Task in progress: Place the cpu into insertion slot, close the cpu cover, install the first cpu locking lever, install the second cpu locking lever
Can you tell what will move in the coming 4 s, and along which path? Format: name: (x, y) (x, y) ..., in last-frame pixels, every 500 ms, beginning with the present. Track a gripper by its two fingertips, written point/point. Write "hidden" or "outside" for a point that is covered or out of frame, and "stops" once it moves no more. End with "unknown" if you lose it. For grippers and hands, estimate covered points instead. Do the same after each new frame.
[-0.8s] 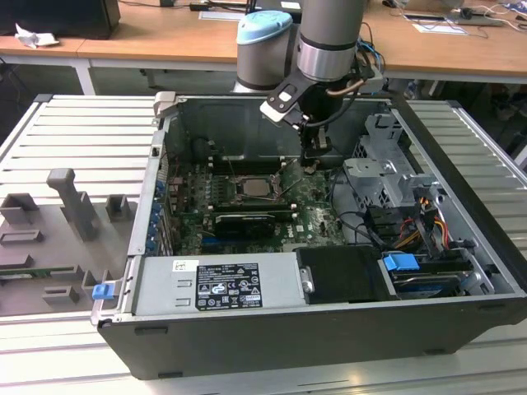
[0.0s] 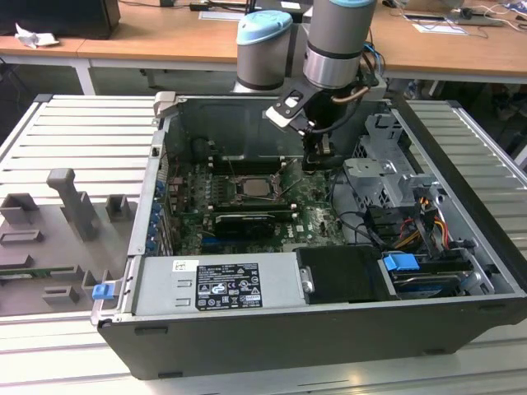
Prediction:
metal CPU socket cover: (288, 179) (286, 177) (284, 177) (281, 176) (278, 175) (270, 179) (257, 188) stops
gripper: (309, 171)/(309, 171) (305, 171)/(305, 171) (300, 171)/(300, 171) (297, 171)/(297, 171) (292, 172)/(292, 171) (285, 172)/(285, 172) (279, 173)/(279, 172) (270, 176)/(270, 176) (262, 177)/(262, 176)

